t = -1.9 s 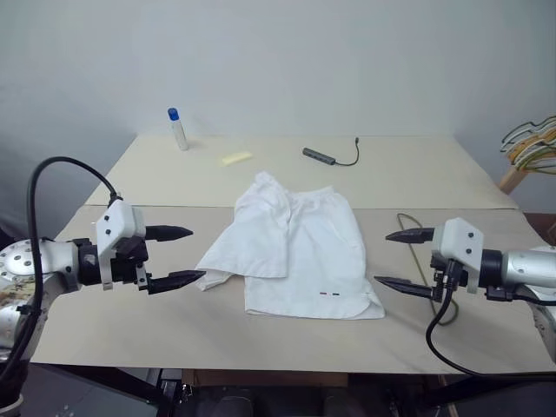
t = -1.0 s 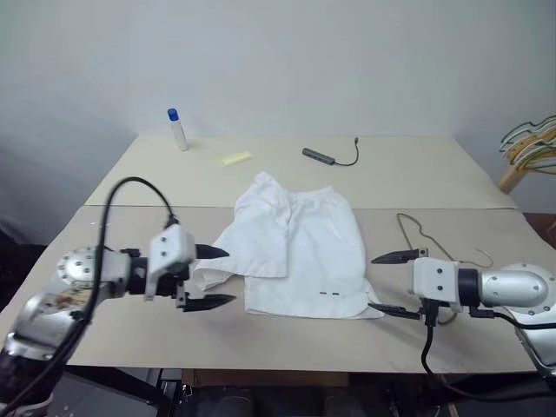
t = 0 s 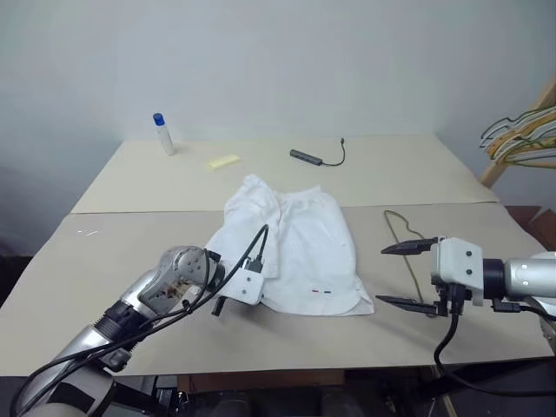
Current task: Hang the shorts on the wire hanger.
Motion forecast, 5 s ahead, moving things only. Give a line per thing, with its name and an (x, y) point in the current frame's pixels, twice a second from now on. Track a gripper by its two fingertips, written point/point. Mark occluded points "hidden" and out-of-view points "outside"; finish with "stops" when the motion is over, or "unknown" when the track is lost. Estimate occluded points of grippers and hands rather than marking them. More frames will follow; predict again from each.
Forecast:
white shorts: (286, 254) (261, 261) (229, 262) (220, 262) (216, 264) (213, 264) (210, 264) (226, 260) (245, 255) (244, 255) (242, 231)
green wire hanger: (425, 258) (418, 255) (427, 259) (426, 258) (422, 257) (419, 255) (415, 253) (410, 251) (395, 246) stops
left gripper: (257, 294)/(254, 299) (213, 297)/(211, 302) (164, 274)/(163, 281) (174, 239)/(177, 273) (209, 238)/(217, 276) (215, 247)/(225, 285) (214, 257)/(224, 296) (225, 281)/(233, 320) (248, 304)/(252, 343) (242, 316)/(244, 327) (205, 278)/(206, 282)
right gripper: (381, 252)/(375, 296) (375, 248)/(369, 292) (361, 249)/(357, 293) (333, 231)/(327, 270) (308, 216)/(313, 249) (299, 217)/(305, 239) (294, 222)/(298, 231) (308, 219)/(311, 223) (328, 223)/(329, 228) (326, 223)/(329, 227) (323, 224)/(325, 228)

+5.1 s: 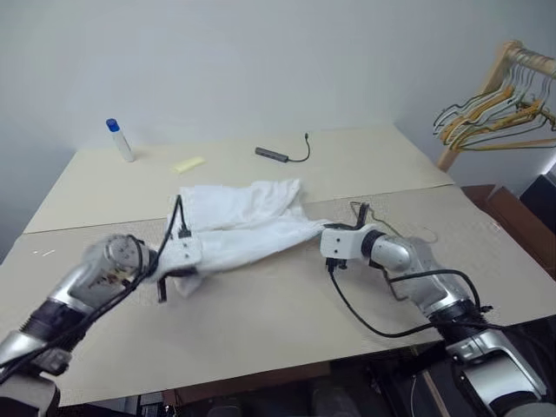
white shorts: (242, 225) (244, 223) (247, 226) (249, 229) (247, 235) (250, 237) (259, 56) (276, 155) (263, 200) (250, 246) (246, 278)
green wire hanger: (392, 245) (398, 247) (400, 248) (401, 249) (398, 248) (402, 248) (406, 243) (393, 242) (389, 243) (386, 244) (392, 247)
left gripper: (196, 268)/(197, 272) (192, 258)/(193, 263) (194, 261)/(194, 265) (196, 263)/(196, 268) (184, 257)/(184, 261) (202, 208)/(202, 212) (191, 4)/(193, 9) (214, 130)/(215, 134) (197, 220)/(199, 223) (180, 309)/(182, 312) (174, 356)/(174, 366)
right gripper: (322, 225)/(324, 228) (322, 231)/(324, 235) (323, 236)/(324, 239) (323, 241)/(325, 244) (324, 240)/(325, 245) (319, 199)/(320, 203) (346, 13)/(347, 18) (351, 125)/(349, 130) (347, 190)/(347, 195) (343, 254)/(345, 260) (350, 295)/(351, 307)

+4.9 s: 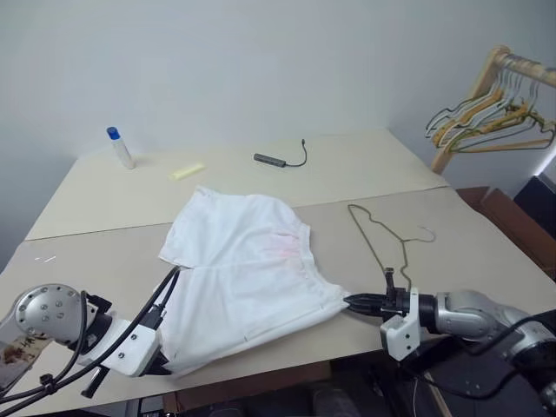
white shorts: (243, 278) (253, 282) (243, 296) (243, 296) (240, 297) (230, 303) (221, 309) (221, 310) (232, 303) (239, 297) (241, 296)
green wire hanger: (389, 246) (401, 251) (397, 250) (397, 249) (390, 196) (362, 198) (334, 200) (321, 197) (321, 198) (320, 200) (346, 220)
left gripper: (169, 369)/(172, 373) (198, 304)/(191, 334) (248, 241)/(250, 266) (254, 243)/(255, 268) (266, 196)/(274, 217) (273, 214)/(279, 229) (281, 231)/(284, 240) (271, 228)/(273, 234) (267, 225)/(268, 229) (267, 224)/(268, 234) (252, 210)/(253, 237)
right gripper: (342, 299)/(345, 305) (378, 282)/(374, 308) (400, 278)/(404, 282) (414, 279)/(418, 286) (426, 225)/(426, 229) (406, 212)/(406, 217) (386, 199)/(386, 204) (376, 195)/(369, 221) (364, 208)/(358, 233) (358, 227)/(356, 236) (378, 261)/(377, 265)

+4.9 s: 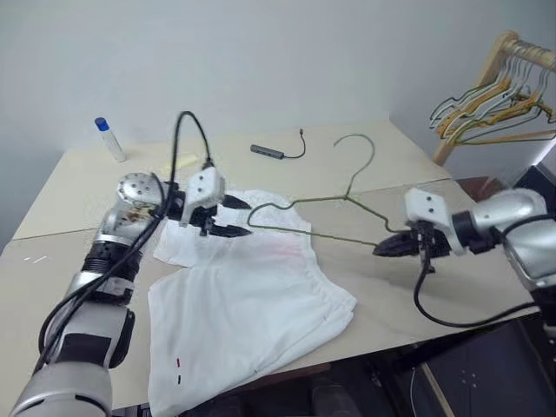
white shorts: (242, 296) (239, 296) (246, 295) (249, 294) (251, 292) (255, 290) (255, 290) (255, 291) (255, 291) (255, 290) (259, 284)
green wire hanger: (335, 212) (387, 255) (375, 255) (376, 256) (361, 246) (355, 232) (363, 240) (371, 248) (379, 254) (359, 243) (352, 226)
left gripper: (253, 208)/(253, 232) (248, 220)/(252, 257) (243, 223)/(248, 262) (242, 222)/(247, 262) (238, 222)/(243, 262) (235, 222)/(242, 262) (235, 221)/(241, 260) (235, 220)/(241, 259) (232, 223)/(238, 263) stops
right gripper: (374, 249)/(373, 254) (394, 308)/(395, 312) (384, 303)/(385, 307) (389, 308)/(390, 312) (378, 299)/(379, 302) (374, 281)/(374, 284) (383, 289)/(383, 292) (392, 297)/(392, 301) (400, 304)/(401, 307) (377, 292)/(378, 296) (369, 276)/(370, 279)

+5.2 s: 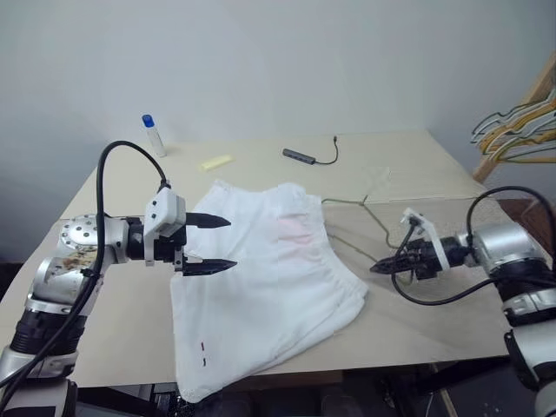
white shorts: (261, 281) (253, 275) (233, 282) (226, 286) (223, 286) (221, 287) (230, 286) (259, 283) (261, 284) (263, 284) (267, 283)
green wire hanger: (353, 218) (326, 189) (297, 192) (294, 190) (288, 173) (280, 165) (272, 176) (263, 197) (264, 201) (263, 208) (265, 221)
left gripper: (232, 223)/(238, 263) (222, 155)/(231, 197) (249, 181)/(248, 220) (251, 208)/(254, 214) (245, 206)/(247, 211) (238, 207)/(240, 211) (231, 215)/(233, 220) (221, 228)/(223, 232) (221, 232)/(223, 236) (220, 234)/(222, 238) (218, 236)/(221, 241)
right gripper: (369, 268)/(370, 271) (364, 221)/(364, 225) (342, 224)/(341, 229) (341, 227)/(337, 232) (329, 236)/(315, 246) (312, 243)/(295, 254) (313, 238)/(311, 241) (339, 224)/(337, 228) (343, 223)/(341, 227) (347, 224)/(345, 228) (339, 220)/(337, 223)

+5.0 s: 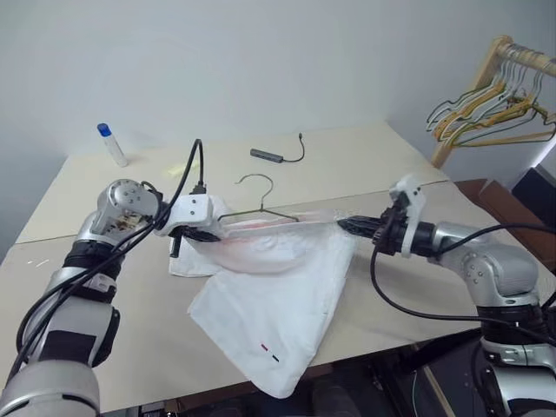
white shorts: (267, 283) (265, 285) (275, 283) (271, 282) (314, 274) (406, 238) (477, 219) (493, 231) (503, 247) (507, 255) (504, 255)
green wire hanger: (265, 221) (266, 220) (280, 212) (286, 210) (374, 207) (495, 184) (552, 163) hidden hidden hidden hidden
left gripper: (218, 236)/(221, 241) (222, 236)/(225, 241) (236, 228)/(239, 232) (242, 222)/(245, 227) (241, 129)/(258, 162) (280, 83)/(299, 110) (281, 99)/(299, 127) (275, 106)/(293, 134) (274, 109)/(292, 140) (267, 114)/(287, 146) (256, 136)/(276, 169)
right gripper: (339, 220)/(337, 223) (345, 201)/(328, 221) (317, 229)/(315, 239) (318, 230)/(316, 235) (383, 254)/(383, 257) (468, 229)/(468, 233) (525, 204)/(525, 208) outside outside outside (511, 96)/(501, 151)

